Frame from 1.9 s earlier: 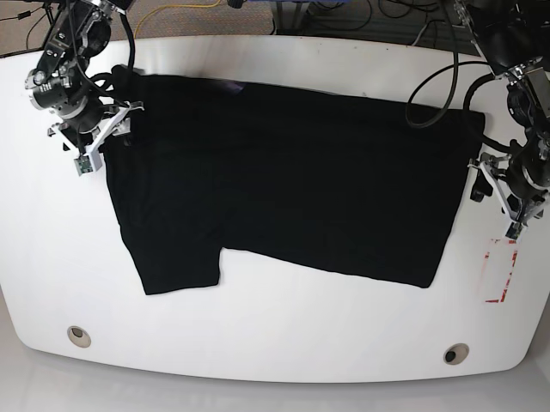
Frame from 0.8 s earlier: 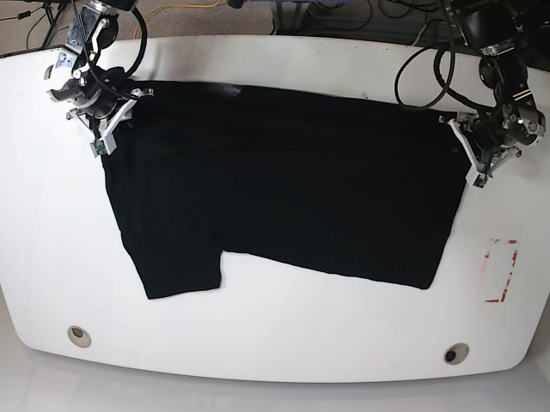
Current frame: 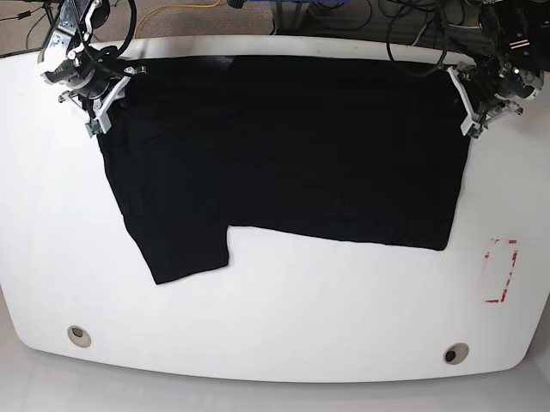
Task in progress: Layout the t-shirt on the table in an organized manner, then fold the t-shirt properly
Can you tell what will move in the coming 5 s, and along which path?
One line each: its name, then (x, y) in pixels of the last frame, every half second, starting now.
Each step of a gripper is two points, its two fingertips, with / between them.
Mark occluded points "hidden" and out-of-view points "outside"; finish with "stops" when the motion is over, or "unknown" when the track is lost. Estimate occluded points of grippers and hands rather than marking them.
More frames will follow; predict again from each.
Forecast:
robot's left gripper: (464, 107)/(451, 100) (467, 103)/(453, 95) (486, 133)/(458, 117) (518, 207)/(488, 196) (519, 238)/(490, 232) (521, 234)/(492, 227) (503, 223)/(476, 218) (474, 227)/(450, 225) (466, 227)/(442, 226) (434, 234)/(418, 233) (431, 231)/(430, 231)
robot's right gripper: (126, 102)/(116, 105) (123, 96)/(113, 99) (115, 124)/(92, 131) (116, 189)/(85, 193) (134, 221)/(108, 220) (149, 222)/(124, 220) (156, 221)/(142, 220) (153, 220)/(147, 219) stops

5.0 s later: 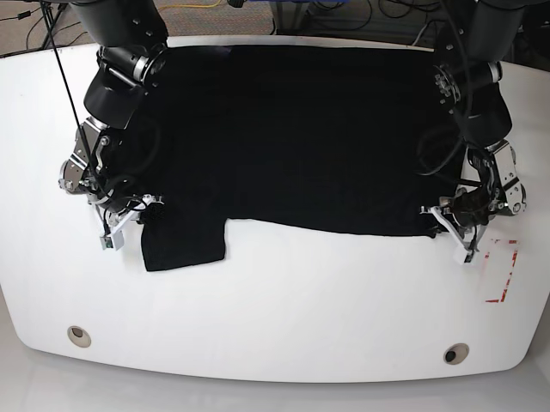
black t-shirt: (281, 142) (282, 140) (285, 133) (287, 116) (291, 101) (297, 96) (298, 96) (298, 95) (299, 104) (292, 132) (292, 130)
robot's left gripper: (431, 231)/(430, 231) (450, 237)/(449, 237) (466, 224)/(465, 224) (475, 190)/(475, 190) (474, 138)/(473, 138) (489, 136)/(464, 124) (505, 172)/(477, 159) (493, 123)/(467, 108) (477, 115)/(460, 107) (456, 151)/(440, 143) (456, 151)/(440, 142)
robot's right gripper: (150, 219)/(148, 219) (129, 220)/(127, 220) (105, 206)/(104, 206) (96, 178)/(95, 178) (108, 137)/(106, 137) (125, 122)/(87, 131) (144, 150)/(107, 156) (184, 132)/(156, 139) (184, 132)/(168, 136) (162, 151)/(147, 155) (158, 184)/(114, 196)

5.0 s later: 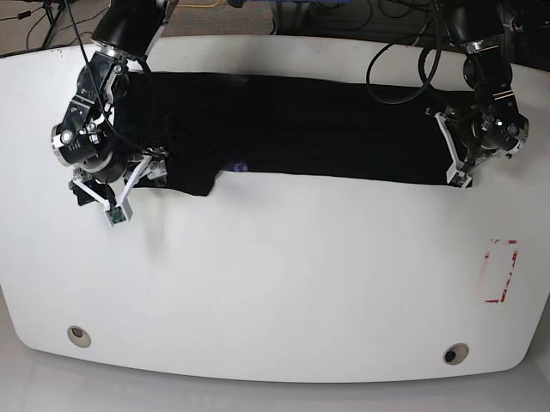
robot's left gripper: (456, 151)/(440, 142) (460, 156)/(443, 147) (460, 156)/(444, 147) (460, 156)/(443, 147) (455, 155)/(439, 146) (455, 155)/(438, 146) (453, 151)/(437, 142) (453, 151)/(437, 143) (453, 151)/(437, 143) (457, 158)/(440, 150) (495, 171)/(466, 166)
robot's right gripper: (158, 184)/(114, 196) (164, 180)/(127, 187) (168, 186)/(148, 189) (162, 191)/(161, 191) (162, 168)/(161, 168) (214, 118)/(213, 118) (225, 98)/(197, 120) (208, 129)/(180, 143) (249, 120)/(224, 132) (233, 135)/(205, 151) (175, 142)/(168, 145)

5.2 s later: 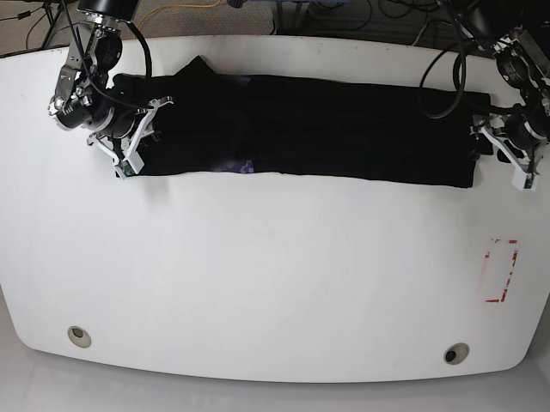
black t-shirt: (295, 128) (295, 128) (294, 127) (293, 126) (297, 122) (268, 125) (247, 125) (244, 124) (247, 125) stops
robot's left gripper: (498, 165)/(469, 162) (494, 147)/(470, 150) (472, 159)/(449, 160) (433, 154)/(429, 154) (443, 159)/(439, 157) (372, 164)/(368, 161) (303, 164)/(300, 160) (300, 158)/(292, 148) (254, 172)/(238, 145) (366, 197)/(345, 180) (388, 170)/(369, 162)
robot's right gripper: (165, 138)/(157, 142) (182, 136)/(174, 141) (182, 136)/(174, 140) (182, 136)/(174, 140) (183, 136)/(175, 140) (183, 136)/(175, 140) (188, 136)/(180, 140) (189, 135)/(181, 140) (189, 136)/(181, 140) (190, 135)/(182, 140) (195, 135)/(186, 139)

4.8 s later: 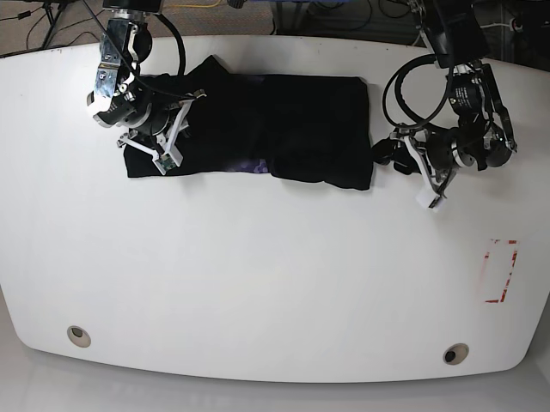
robot's left gripper: (393, 173)/(373, 164) (375, 174)/(356, 165) (349, 172)/(331, 159) (303, 162)/(291, 143) (253, 127)/(246, 102) (295, 167)/(285, 144) (345, 185)/(331, 165) (326, 155)/(315, 135) (263, 127)/(262, 102) (291, 193)/(284, 167) (348, 180)/(337, 164)

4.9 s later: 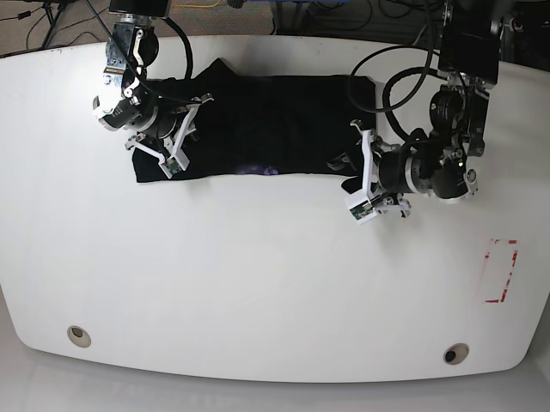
black t-shirt: (253, 125) (252, 126) (248, 129) (246, 130) (246, 130) (246, 130) (245, 130) (240, 138) (246, 146) (256, 149) (263, 152)
robot's left gripper: (339, 188)/(327, 168) (359, 156)/(353, 148) (354, 157)/(348, 151) (357, 158)/(350, 151) (357, 157)/(351, 151) (357, 157)/(350, 151) (356, 157)/(350, 151) (349, 158)/(343, 151) (334, 157)/(328, 151) (323, 159)/(317, 153) (323, 159)/(317, 153)
robot's right gripper: (200, 139)/(192, 143) (197, 144)/(189, 148) (209, 159)/(172, 175) (137, 158)/(105, 155) (134, 141)/(111, 133) (171, 150)/(148, 143) (175, 141)/(173, 140) (156, 169)/(153, 169) (201, 169)/(198, 170) (242, 178)/(239, 180) (262, 187)/(259, 189)

